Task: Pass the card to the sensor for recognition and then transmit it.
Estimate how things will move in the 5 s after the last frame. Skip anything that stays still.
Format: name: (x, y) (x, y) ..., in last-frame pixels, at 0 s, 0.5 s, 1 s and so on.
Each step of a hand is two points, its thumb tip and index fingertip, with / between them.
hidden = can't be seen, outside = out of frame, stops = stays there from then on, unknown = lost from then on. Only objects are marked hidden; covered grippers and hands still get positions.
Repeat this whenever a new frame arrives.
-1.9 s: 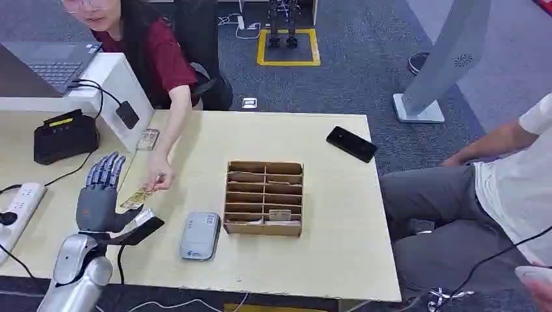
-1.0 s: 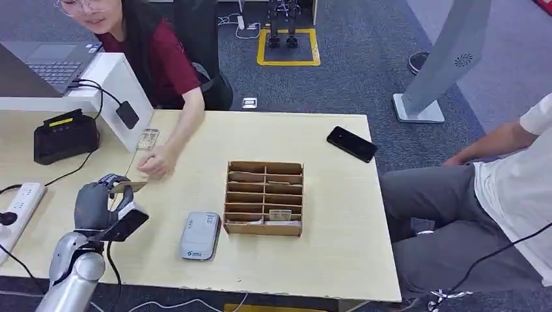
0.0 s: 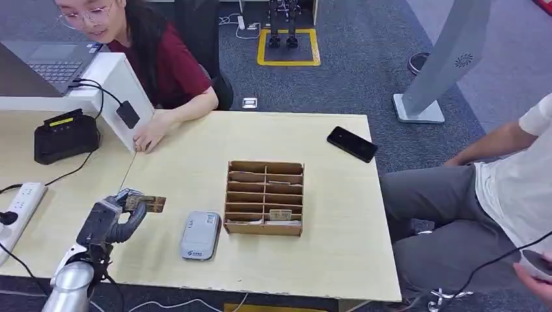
gold printed card: (146, 203) (167, 218) (185, 223) (191, 224) (195, 226) (195, 230) (194, 232) (185, 231) (185, 230) (194, 227) (161, 173)
white round handheld device: (543, 265) (538, 251) (530, 250) (523, 254) (515, 260) (507, 268) (501, 275) (497, 275) (530, 248) hidden hidden
robot hand: (142, 204)/(138, 195) (163, 219)/(160, 209) (182, 224)/(177, 213) (188, 226)/(183, 213) (192, 229)/(188, 215) (192, 232)/(190, 219) (192, 236)/(190, 220) (188, 230)/(191, 223) (186, 229)/(190, 222) (191, 227)/(185, 216) (160, 175)/(154, 166)
human hand (woman) on the left: (135, 139)/(136, 150) (136, 139)/(135, 152) (135, 141)/(134, 155) (135, 141)/(134, 155) (137, 136)/(133, 152) (140, 128)/(131, 147) (140, 126)/(130, 147) (142, 133)/(130, 148) (147, 136)/(135, 153) (132, 143)/(129, 157) (152, 139)/(155, 152)
human hand (man, with watch) on the right: (543, 254)/(514, 265) (541, 240)/(510, 249) (530, 241)/(502, 247) (521, 244)/(494, 252) (510, 248)/(487, 259) (501, 255)/(482, 268) (494, 262)/(478, 278) (490, 262)/(475, 278) (532, 236)/(501, 243) (538, 229)/(526, 242) (503, 209)/(481, 217)

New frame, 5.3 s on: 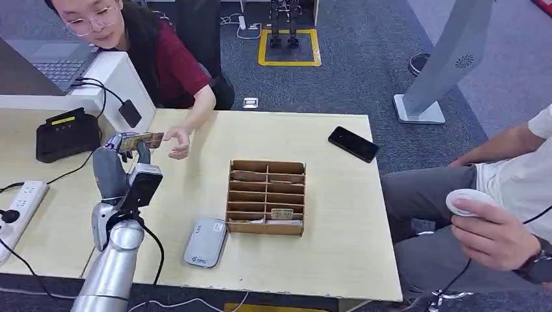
gold printed card: (141, 141) (147, 119) hidden hidden (144, 146) stops
white round handheld device: (471, 204) (455, 197) hidden hidden hidden hidden hidden hidden hidden (538, 215) (536, 205)
robot hand: (141, 144)/(135, 135) (149, 123)/(147, 115) (158, 133)/(144, 104) (167, 143)/(141, 94) (206, 176)/(191, 121) (207, 242)/(201, 182) (196, 270)/(191, 217) (199, 269)/(197, 219) (204, 262)/(206, 215) (210, 255)/(215, 211) (215, 250)/(222, 206)
human hand (woman) on the left: (164, 137)/(171, 149) (154, 116)/(152, 123) (147, 121)/(145, 131) (141, 126)/(139, 139) (137, 140)/(136, 150) (144, 133)/(138, 149) (145, 133)/(137, 150) (143, 135)/(136, 151) (141, 137)/(136, 152) stops
human hand (man, with watch) on the right: (481, 197)/(454, 203) (468, 192)/(436, 196) outside outside outside outside outside outside outside (546, 208)/(515, 212) (545, 198)/(516, 201)

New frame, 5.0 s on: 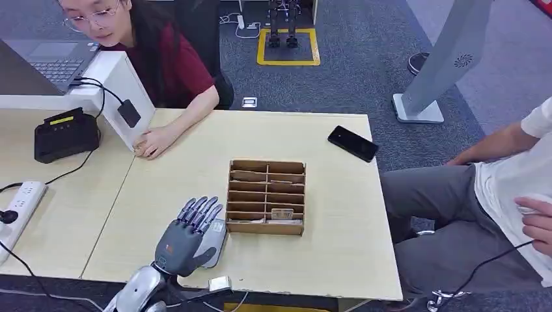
white round handheld device: (536, 205) (525, 203) (514, 203) (512, 204) (526, 201) (532, 203) (528, 205) (527, 206) (525, 207) (524, 208) hidden
robot hand: (215, 250)/(222, 206) (227, 248)/(236, 203) (235, 243)/(245, 199) (239, 234)/(251, 190) (239, 235)/(250, 190) (239, 238)/(248, 191) (239, 240)/(246, 192) (238, 240)/(246, 200) (238, 233)/(243, 212) (238, 228)/(241, 220) (234, 224)/(237, 216)
human hand (man, with watch) on the right: (545, 198)/(516, 201) (535, 197)/(503, 198) (524, 197)/(491, 198) (522, 198)/(490, 199) (535, 195)/(504, 196) (541, 196)/(510, 197) (538, 198)/(507, 200) (537, 200)/(506, 203) (535, 201)/(504, 205) (534, 203)/(503, 206) outside

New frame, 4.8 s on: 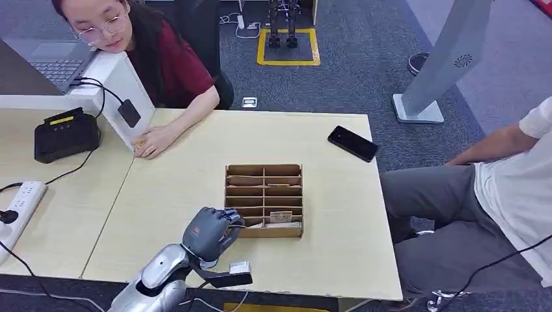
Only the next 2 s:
beige card: (243, 226) (219, 192) (172, 89) (171, 106) (169, 122)
robot hand: (238, 228)/(241, 221) (218, 192)/(221, 184) (167, 85)/(173, 75) (170, 106)/(174, 97) (174, 126)/(176, 118)
human hand (woman) on the left: (136, 140)/(135, 154) (135, 142)/(134, 154) (139, 141)/(136, 153) (156, 133)/(154, 142) (173, 124)/(172, 131)

